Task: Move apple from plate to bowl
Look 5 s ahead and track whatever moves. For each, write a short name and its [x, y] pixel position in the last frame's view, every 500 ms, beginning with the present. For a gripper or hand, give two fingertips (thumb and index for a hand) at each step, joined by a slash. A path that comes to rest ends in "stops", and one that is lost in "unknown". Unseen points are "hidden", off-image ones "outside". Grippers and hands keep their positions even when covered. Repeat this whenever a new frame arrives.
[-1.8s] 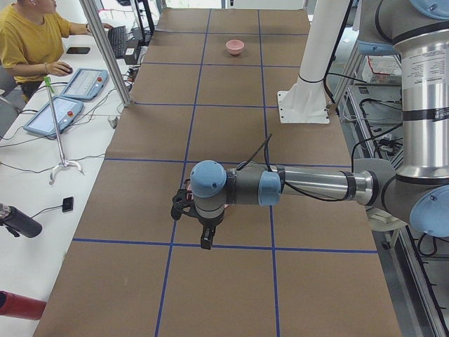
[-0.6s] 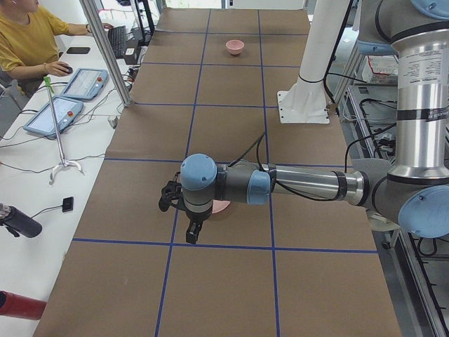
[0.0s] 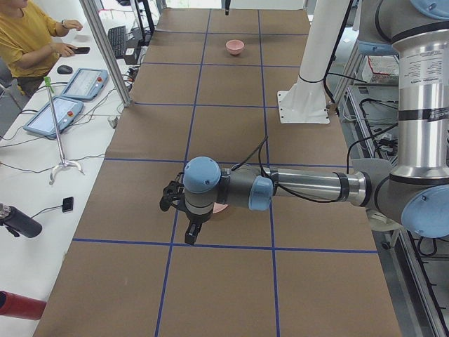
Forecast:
small pink bowl: [235, 47] [235, 47] [235, 47] [230, 49] [225, 50] [220, 51] [220, 67] [219, 84] [219, 97] [221, 99] [222, 101]
hand on the left: [70, 47]/[77, 48] [62, 47]/[69, 47] [55, 48]/[60, 47] [55, 48]/[61, 48] [55, 49]/[61, 49] [55, 49]/[62, 51] stops
hand on the right: [76, 27]/[81, 29] [66, 36]/[71, 38] [58, 44]/[61, 47] [58, 44]/[62, 47] [58, 44]/[63, 47] [58, 44]/[64, 47] stops
robot's right gripper: [227, 16]/[227, 12] [229, 32]/[230, 28] [234, 40]/[233, 36] [235, 45]/[235, 41] [234, 45]/[234, 45] [222, 49]/[222, 48] [214, 61]/[214, 61] [219, 80]/[219, 80] [224, 93]/[224, 93] [226, 96]/[227, 95] [223, 94]/[225, 90]

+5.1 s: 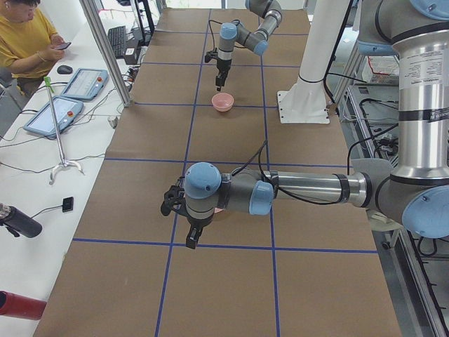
hand on the left: [58, 47]/[65, 51] [61, 47]/[68, 51] [63, 48]/[71, 50] [64, 47]/[72, 50] [64, 51]/[72, 55] [64, 56]/[71, 61] [63, 62]/[70, 66] [63, 64]/[69, 69] [63, 61]/[70, 66] [65, 50]/[71, 52] [64, 45]/[70, 47]
robot's left gripper: [194, 242]/[204, 218] [186, 221]/[197, 198] [186, 198]/[195, 178] [189, 178]/[197, 161] [194, 173]/[201, 158] [198, 177]/[204, 162] [198, 182]/[205, 167] [197, 186]/[204, 171] [198, 187]/[205, 172] [201, 186]/[207, 171] [201, 191]/[206, 175]
robot's right gripper: [219, 90]/[222, 86] [204, 66]/[209, 60] [202, 43]/[203, 37] [212, 19]/[210, 13] [226, 7]/[222, 1] stops

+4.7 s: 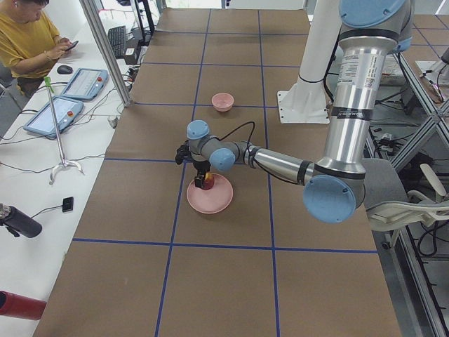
red apple: [206, 181] [208, 168] [210, 155] [213, 137] [220, 100] [222, 96] [222, 99] stops
hand on the left: [65, 44]/[72, 46] [63, 45]/[68, 47] [61, 46]/[64, 49] stops
robot's left gripper: [201, 188]/[207, 172] [200, 191]/[206, 176] [205, 181]/[210, 167] [209, 144]/[212, 131] [219, 106]/[219, 95] [220, 99]/[220, 90] [221, 105]/[221, 95] [222, 105]/[221, 96] [221, 104]/[221, 93] [218, 106]/[218, 94] [208, 133]/[213, 119]

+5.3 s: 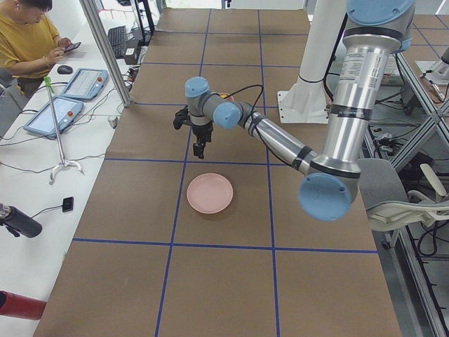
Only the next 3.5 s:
robot's left gripper: [201, 159]/[208, 144] [186, 216]/[195, 194] [192, 253]/[198, 226] [191, 243]/[199, 217] [187, 240]/[197, 215] [188, 244]/[197, 218] stops

